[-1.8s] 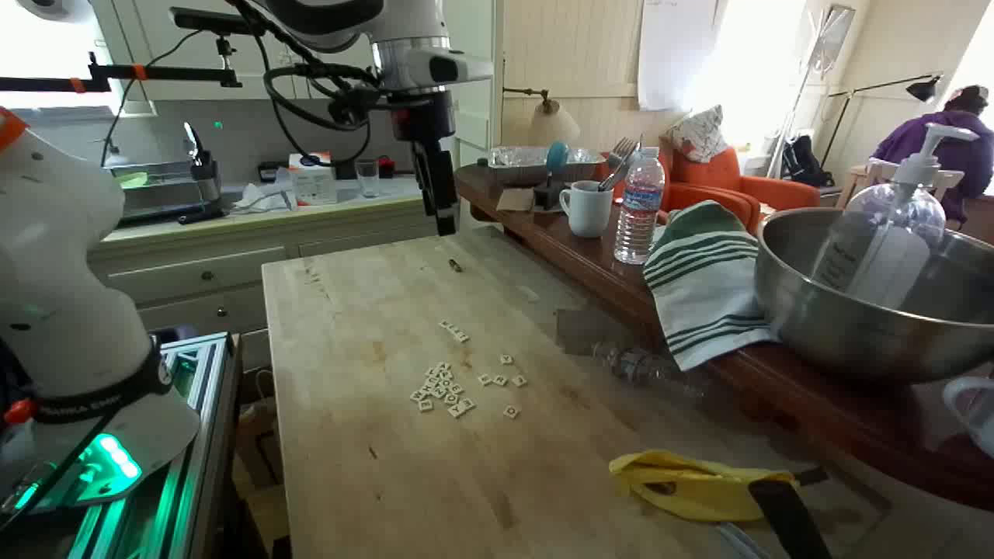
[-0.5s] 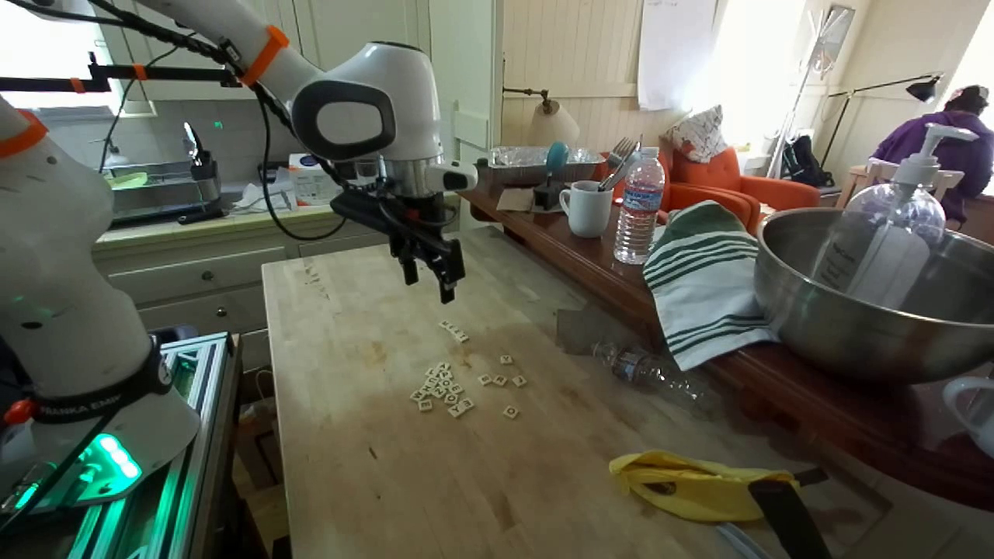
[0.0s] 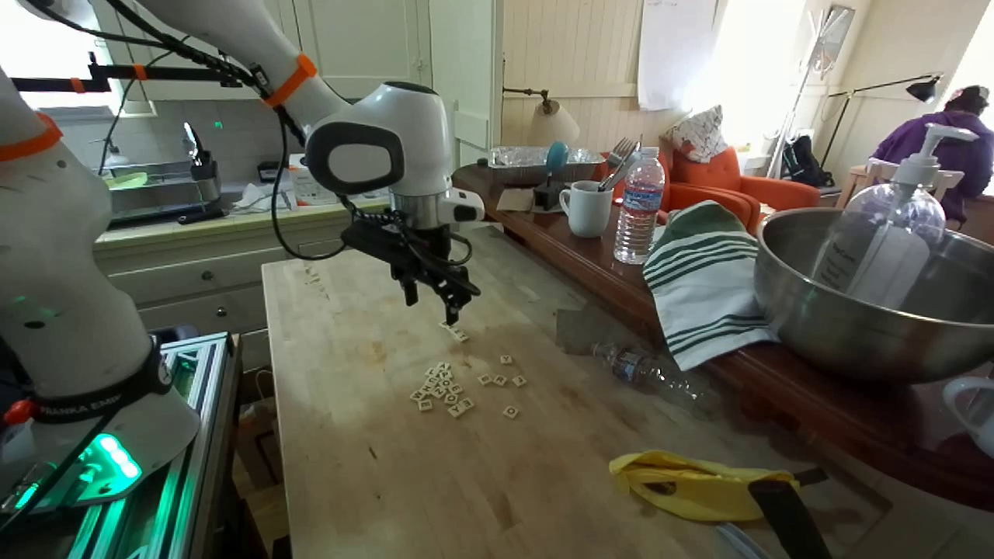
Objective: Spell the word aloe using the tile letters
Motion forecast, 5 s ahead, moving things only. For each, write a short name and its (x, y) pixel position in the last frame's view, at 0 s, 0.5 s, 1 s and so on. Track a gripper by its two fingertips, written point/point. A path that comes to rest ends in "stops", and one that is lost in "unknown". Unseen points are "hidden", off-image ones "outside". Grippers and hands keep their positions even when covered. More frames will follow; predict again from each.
gripper: (452, 322)/(414, 305) (453, 322)/(415, 306) (445, 341)/(422, 330) (443, 355)/(441, 354) (447, 362)/(446, 362) (447, 361)/(446, 361) (445, 358)/(445, 358) (443, 358)/(442, 357) (441, 357)/(441, 357) (436, 365)/(436, 364) (446, 368)/(445, 367)

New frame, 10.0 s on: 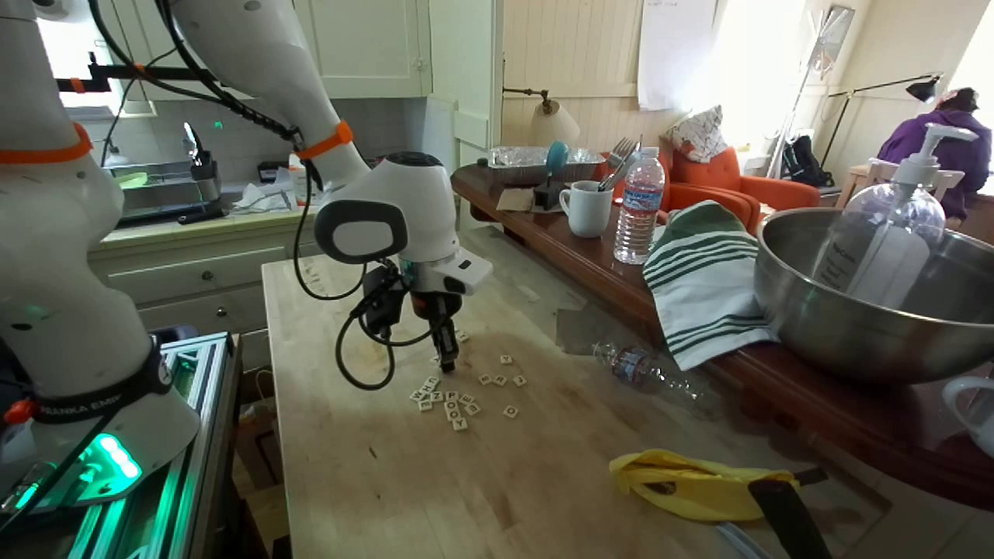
gripper: (449, 368)/(448, 368) (448, 366)/(448, 365) (443, 365)/(443, 365) (443, 358)/(443, 358) (459, 357)/(459, 357) (487, 368)/(487, 367) (506, 384)/(506, 384) (514, 399)/(514, 399) (513, 407)/(513, 407) (511, 401)/(511, 401) (503, 391)/(503, 391)

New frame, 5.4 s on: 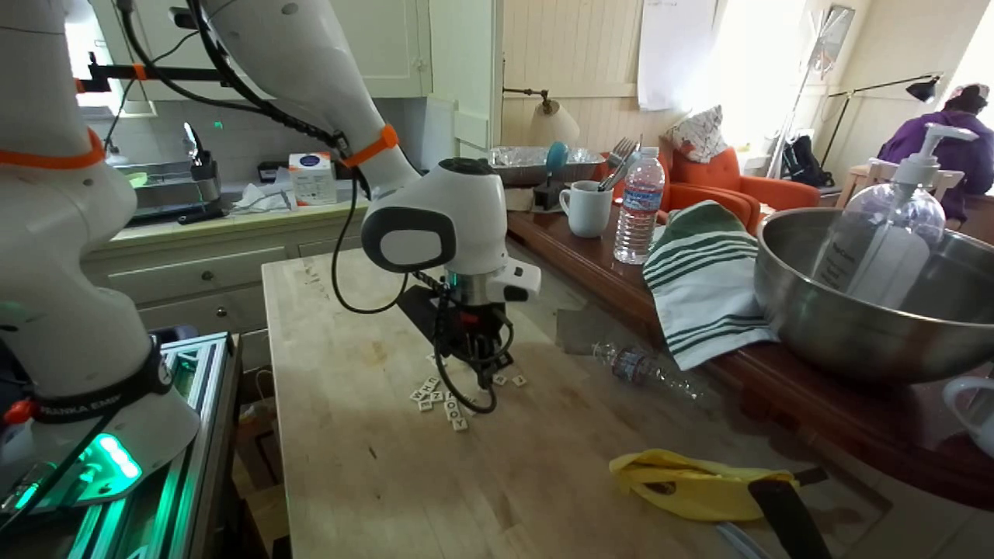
cream letter tile O: (485, 390) (472, 386) (460, 382) (451, 378) (446, 374) (444, 371) stops
gripper: (485, 385)/(485, 384) (467, 381)/(467, 380) (461, 377)/(461, 377) (452, 374)/(451, 373) (447, 371)/(447, 371) (446, 368)/(445, 368) (442, 364)/(442, 364) (441, 363)/(441, 362) (440, 362)/(440, 362) (443, 355)/(443, 355) (446, 352)/(446, 351)

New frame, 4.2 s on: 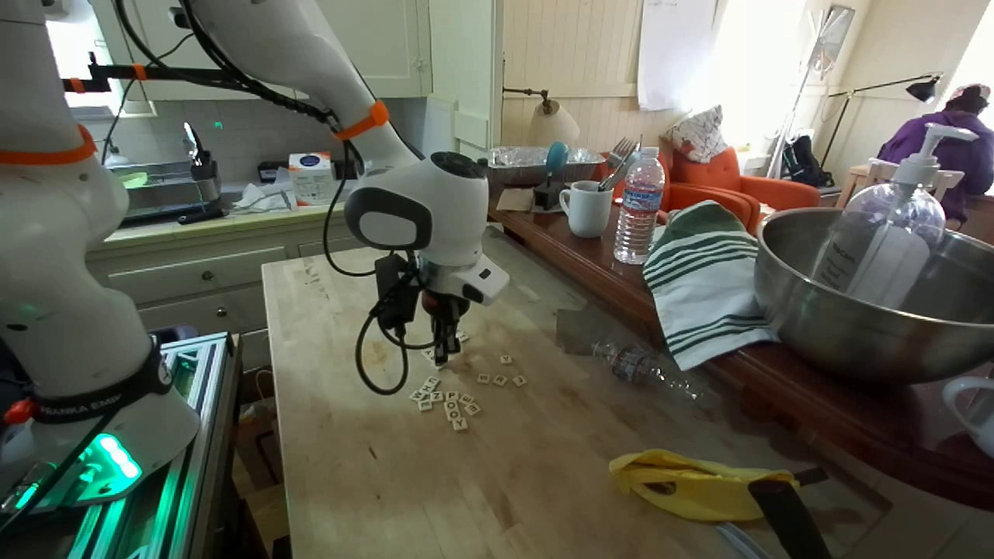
cream letter tile E: (461, 337) hidden hidden hidden (461, 337) (461, 337) (461, 337) (461, 338) (461, 338) (460, 346) (460, 357)
gripper: (441, 361)/(441, 360) (444, 352)/(444, 352) (455, 353)/(454, 353) (465, 345)/(465, 345) (462, 331)/(462, 331) (458, 329)/(458, 328) (453, 330)/(453, 330) (452, 331)/(452, 331) (446, 337)/(445, 337) (448, 346)/(448, 346) (453, 353)/(453, 353)

